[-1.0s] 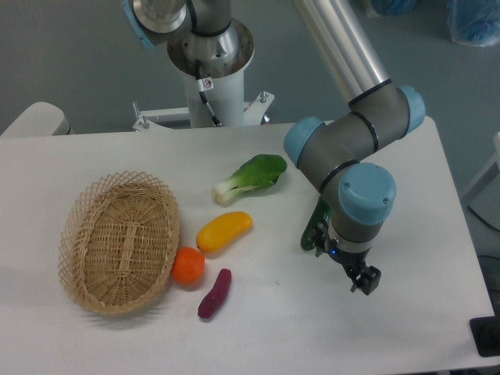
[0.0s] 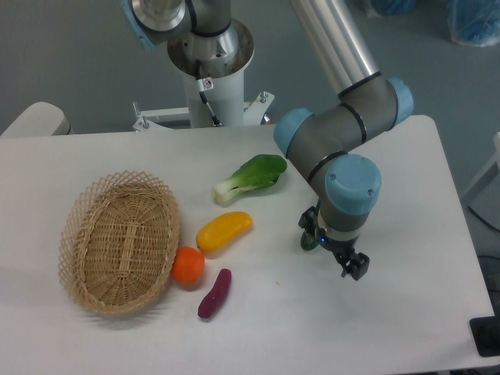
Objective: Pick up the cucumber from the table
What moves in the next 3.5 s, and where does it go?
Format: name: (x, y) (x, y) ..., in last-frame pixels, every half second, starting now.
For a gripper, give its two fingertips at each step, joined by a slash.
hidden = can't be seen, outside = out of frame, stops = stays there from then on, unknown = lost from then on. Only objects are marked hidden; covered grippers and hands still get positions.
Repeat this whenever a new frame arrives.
dark green cucumber: (317, 221) (317, 221) (317, 221) (317, 221) (317, 220) (323, 224) (325, 233) (320, 248)
gripper: (344, 273)/(312, 243) (339, 256)/(308, 226) (338, 249)/(308, 221) (333, 240)/(304, 215) (323, 236)/(310, 226) (324, 235)/(323, 235) (328, 242)/(327, 240) (319, 264)/(318, 263)

